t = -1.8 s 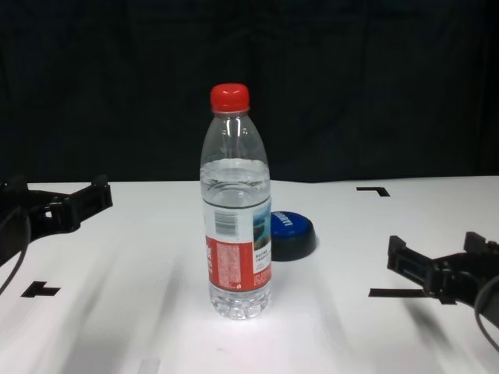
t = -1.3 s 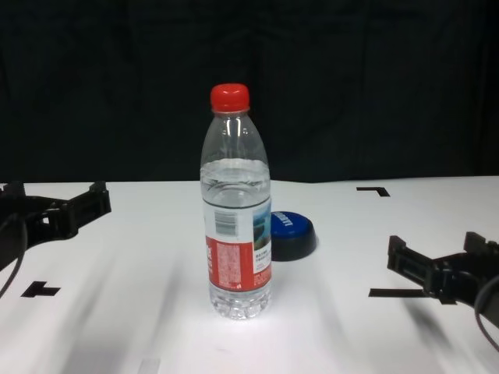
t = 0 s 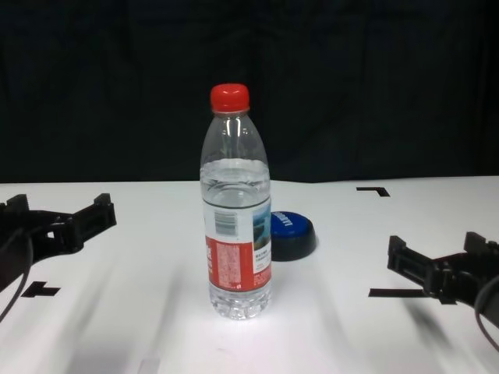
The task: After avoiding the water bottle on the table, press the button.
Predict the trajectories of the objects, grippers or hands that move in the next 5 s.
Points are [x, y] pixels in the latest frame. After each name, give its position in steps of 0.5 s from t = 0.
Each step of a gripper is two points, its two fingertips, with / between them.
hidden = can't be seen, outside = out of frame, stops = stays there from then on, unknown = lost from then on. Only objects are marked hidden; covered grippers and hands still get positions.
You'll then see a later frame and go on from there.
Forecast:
robot's right gripper: [399, 225]/[473, 224] [399, 225]/[473, 224] [399, 225]/[473, 224] [399, 225]/[472, 224] [394, 219]/[468, 217] [390, 199]/[464, 197] [387, 174]/[461, 173] [384, 162]/[457, 160] [379, 162]/[450, 160] [373, 163]/[441, 160] [363, 159]/[429, 155]

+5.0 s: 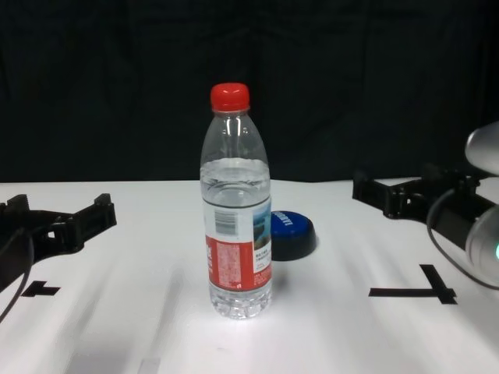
robot's right gripper: [363, 159]/[429, 155] [353, 155]/[417, 150] [350, 158]/[412, 151] [347, 160]/[409, 153] [341, 165]/[402, 157] [334, 172]/[393, 163] [325, 177]/[383, 167] [316, 177]/[373, 167] [311, 176]/[367, 165] [307, 174]/[362, 163] [304, 172]/[359, 160]

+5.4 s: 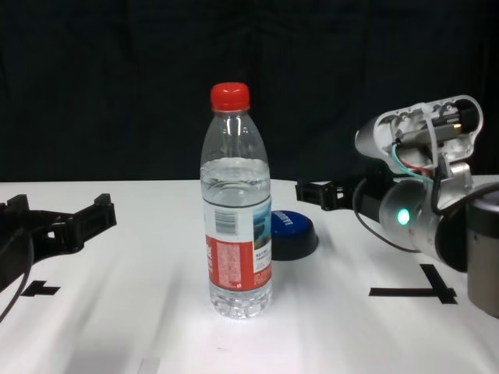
robot's right gripper: [302, 171]/[357, 159] [299, 173]/[353, 162] [294, 178]/[348, 167] [293, 185]/[347, 173] [293, 192]/[346, 179] [292, 198]/[344, 186] [290, 200]/[342, 187] [291, 181]/[344, 170] [298, 155]/[353, 145] [312, 142]/[370, 135] [324, 143]/[384, 136]

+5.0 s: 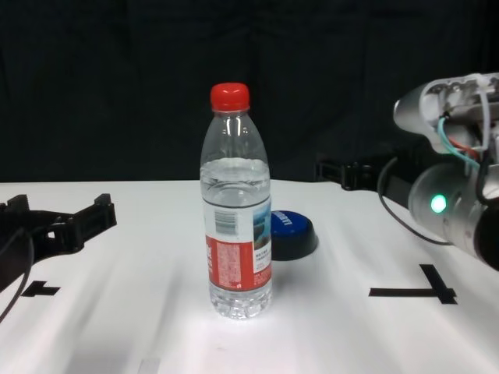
robot's right gripper: [324, 143]/[384, 136] [332, 146]/[394, 140] [339, 149]/[402, 142] [346, 151]/[411, 144] [353, 155]/[419, 147] [357, 160]/[424, 152] [359, 168]/[426, 160] [359, 182]/[427, 173] [359, 194]/[426, 184] [352, 199]/[419, 189] [347, 202]/[414, 191]

